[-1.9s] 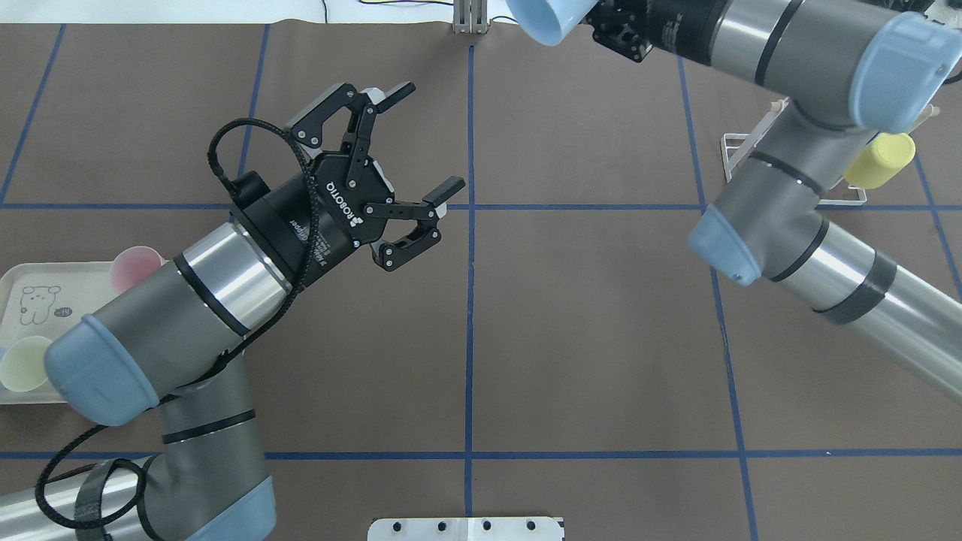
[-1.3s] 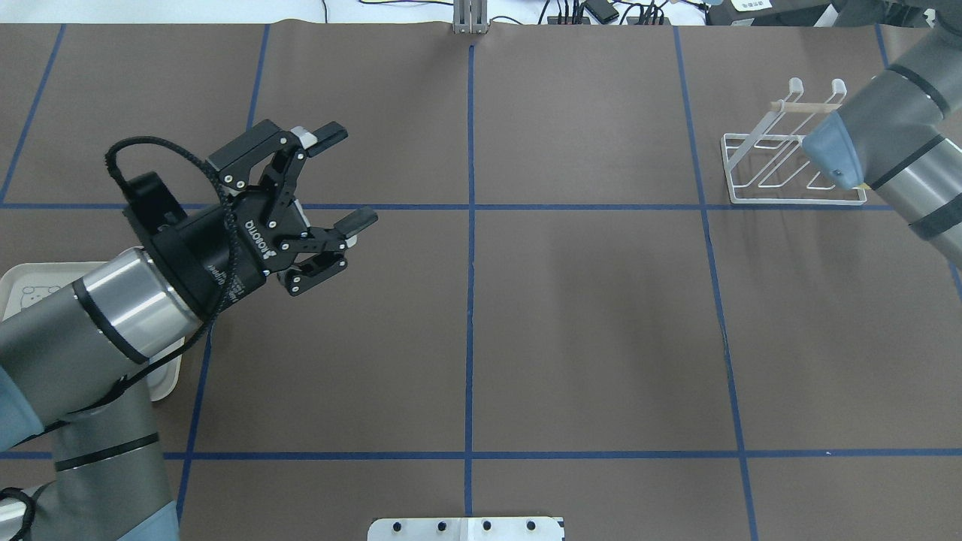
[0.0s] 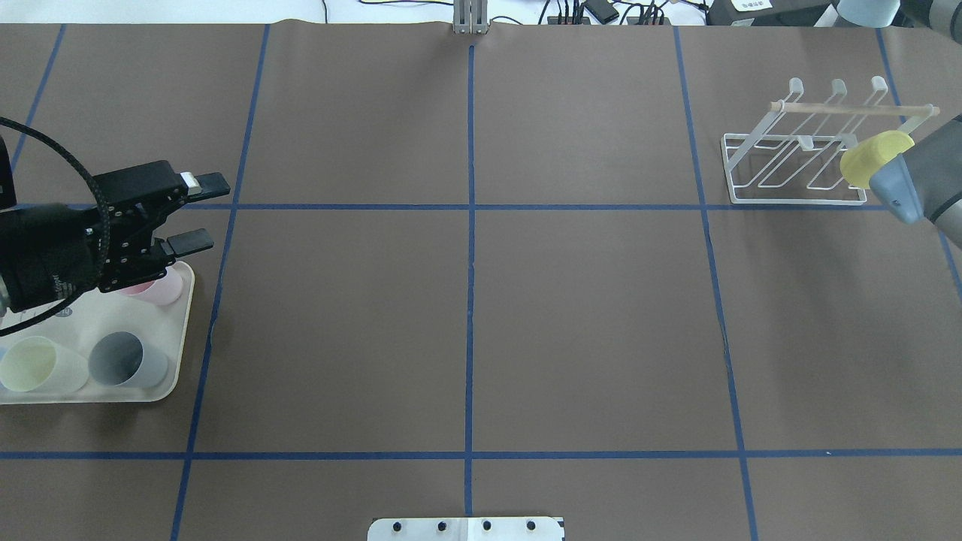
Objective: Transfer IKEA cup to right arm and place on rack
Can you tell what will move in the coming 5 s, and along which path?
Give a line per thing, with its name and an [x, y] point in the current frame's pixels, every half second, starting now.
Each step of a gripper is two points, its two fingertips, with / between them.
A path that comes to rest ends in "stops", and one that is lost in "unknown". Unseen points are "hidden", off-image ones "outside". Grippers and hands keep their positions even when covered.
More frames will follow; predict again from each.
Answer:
light blue cup: [867, 3] [878, 27] [889, 50] [895, 65] [897, 71] [880, 91] [861, 102] stops
robot's left gripper: [211, 235]/[224, 185] [209, 235]/[223, 186] [207, 237]/[222, 188] [209, 238]/[224, 189] [210, 237]/[225, 188] [210, 237]/[225, 188] [203, 243]/[220, 196] [119, 249]/[153, 223] [58, 261]/[109, 261] [56, 255]/[111, 269] [90, 245]/[135, 258]
robot's right gripper: outside outside [871, 29]/[916, 27] [876, 48]/[920, 45] [879, 55]/[923, 52] [871, 59]/[934, 56] [871, 48]/[932, 44] outside outside outside outside/[866, 2]

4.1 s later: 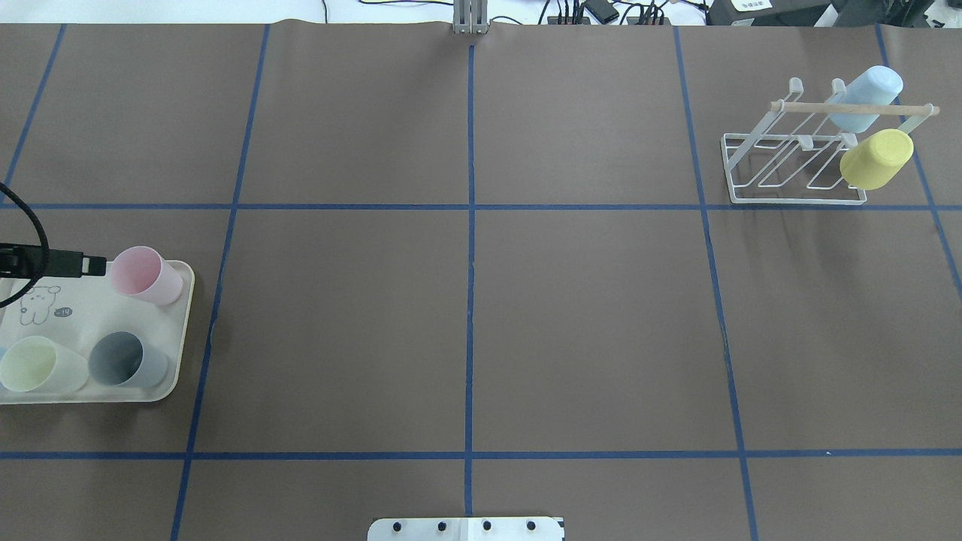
pink cup: [147, 277] [146, 277] [146, 277] [146, 277] [146, 277] [153, 272] [126, 246] [112, 171] [188, 98] [249, 64] [321, 43]
robot's left gripper: [50, 262]/[104, 267] [65, 251]/[120, 265] [94, 245]/[136, 258] [99, 247]/[140, 259] [114, 254]/[147, 264] [133, 262]/[135, 263] [107, 244]/[109, 244] [81, 170]/[83, 170] [158, 105]/[160, 104] [233, 92]/[233, 90] [309, 79]/[308, 76]
robot's right gripper: outside outside outside/[863, 3] outside/[859, 4] outside/[859, 4] outside/[858, 2] outside outside outside/[777, 1] outside/[683, 24] outside/[614, 53]

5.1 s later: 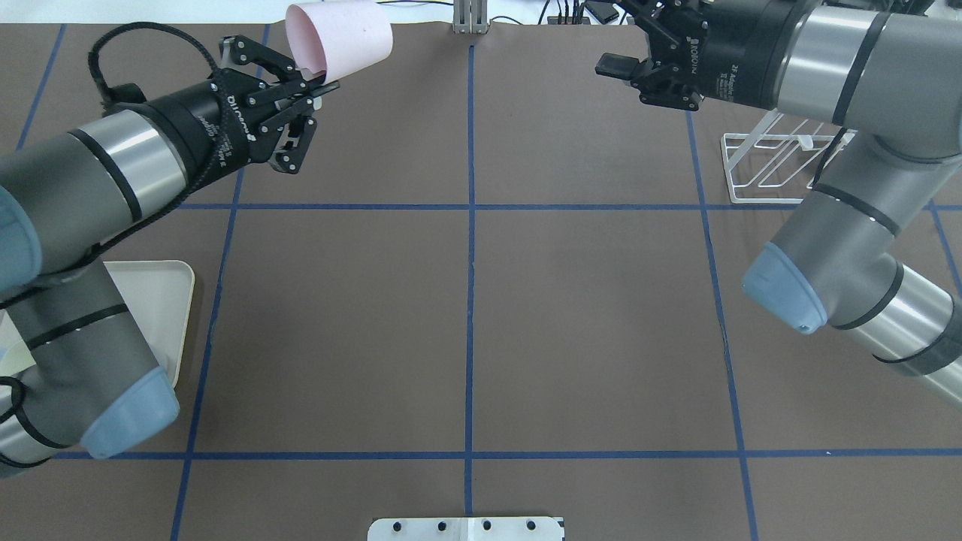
pink cup: [340, 38] [376, 44] [404, 69] [431, 94] [448, 104] [462, 111] [464, 111] [466, 114] [479, 100] [492, 86] [510, 72]
robot's left gripper: [335, 81]/[335, 79] [371, 82]/[369, 80] [394, 111]/[393, 109] [434, 140]/[433, 138] [457, 149]/[456, 147] [464, 151]/[463, 149] [466, 150]/[465, 148] [467, 153]/[466, 151] [468, 155]/[467, 153] [477, 181]/[448, 126] [452, 197]/[411, 116]
robot's right gripper: outside/[598, 62] [535, 22]/[544, 93] [502, 42]/[514, 107] [487, 44]/[502, 105] [477, 58]/[494, 117] [469, 67]/[486, 126] [460, 57]/[477, 117] [461, 56]/[478, 116] [458, 60]/[472, 107] [462, 55]/[474, 99] [510, 20]/[519, 65]

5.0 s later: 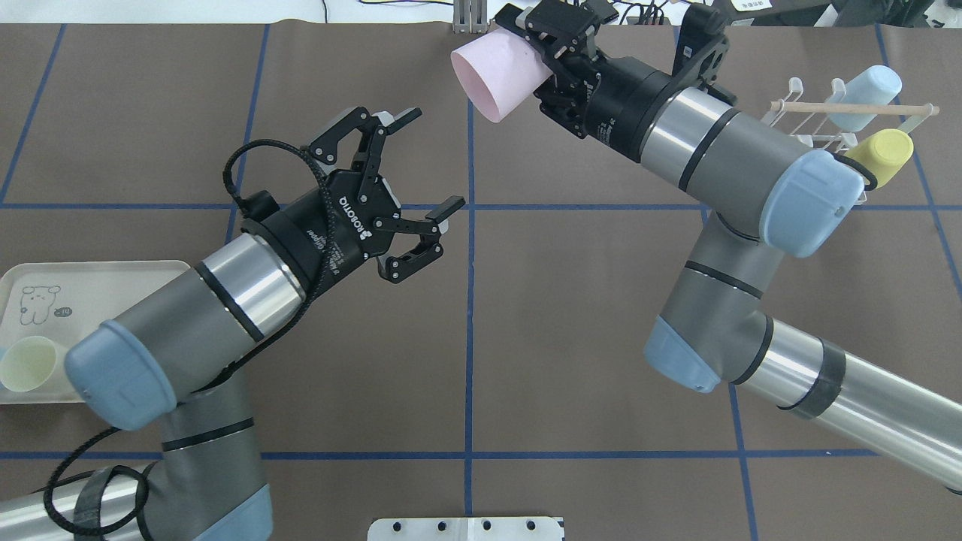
pink cup: [505, 72] [649, 79] [782, 86] [879, 94] [886, 108] [880, 120] [872, 126] [865, 131] [863, 133] [851, 139] [834, 148]
robot's left gripper: [454, 196]/[413, 115] [356, 213]/[317, 132] [242, 252]/[219, 183] [177, 268]/[170, 213] [172, 272]/[167, 219] [174, 275]/[170, 222] stops
robot's right gripper: [506, 20]/[516, 65] [635, 50]/[654, 76] [779, 52]/[812, 62] [855, 66]/[900, 66] [862, 81]/[908, 81] [857, 94]/[902, 93] [843, 103]/[887, 101] [842, 107]/[885, 105] [841, 109]/[884, 108] [841, 111]/[885, 109] [834, 113]/[895, 109]

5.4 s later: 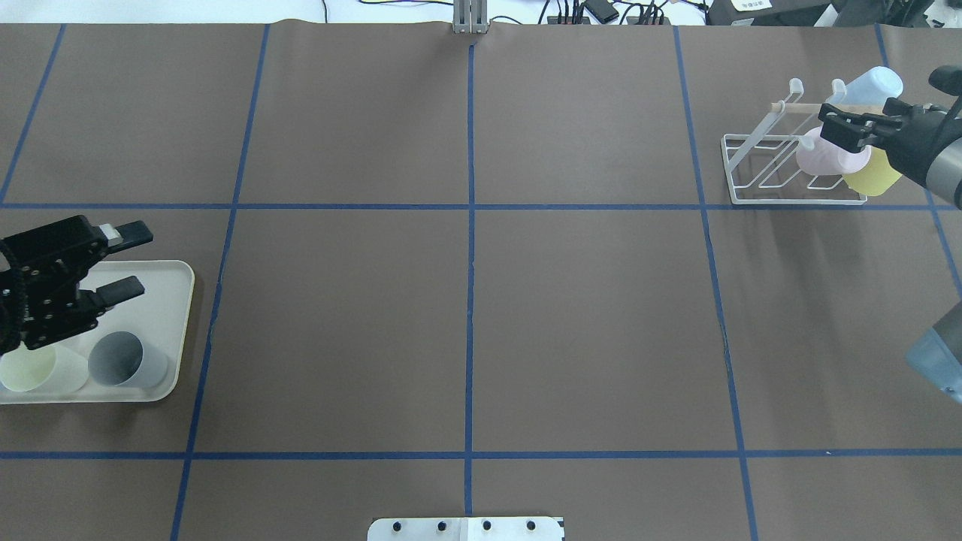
robot's left gripper: [139, 282]/[145, 234] outside/[27, 299] outside outside outside outside outside outside outside outside outside
robot's right gripper: [824, 111]/[884, 105] [829, 109]/[889, 102] [822, 100]/[874, 99] [767, 76]/[810, 96] [732, 68]/[772, 95] [722, 66]/[763, 92] stops

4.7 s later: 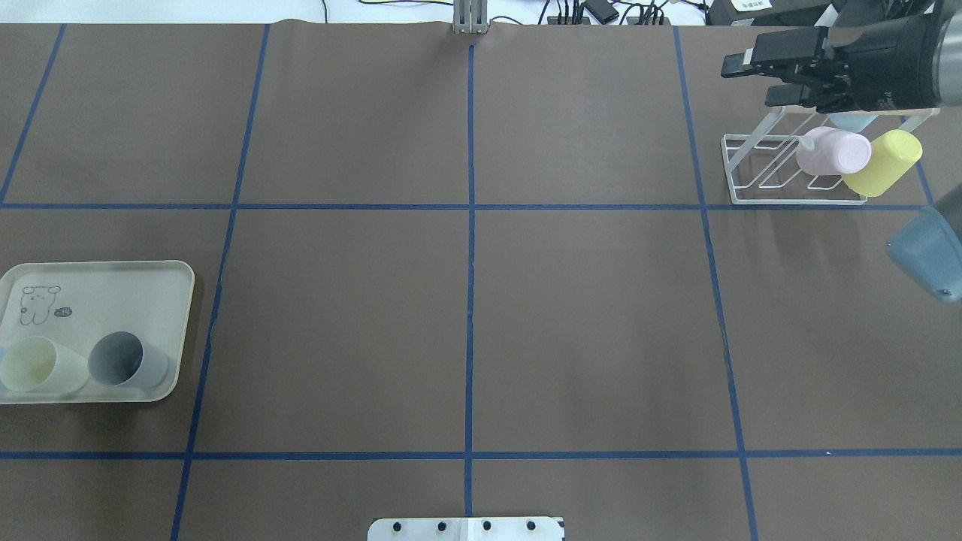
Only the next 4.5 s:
light blue cup: [0, 365] [0, 361] hidden hidden hidden [81, 91] [217, 78] [287, 68] [320, 55] [353, 43]
robot's left gripper: outside outside outside outside outside [51, 105]/[52, 104] [208, 107]/[208, 105] [292, 103]/[291, 101] [337, 94]/[336, 92] [366, 82]/[364, 80]
robot's right gripper: [724, 70]/[764, 97] [723, 69]/[764, 96] [721, 67]/[762, 94] [721, 67]/[762, 94] [723, 62]/[760, 99] [721, 58]/[756, 99] [716, 56]/[749, 97] [680, 40]/[705, 89] [600, 44]/[614, 104] [525, 50]/[535, 115]

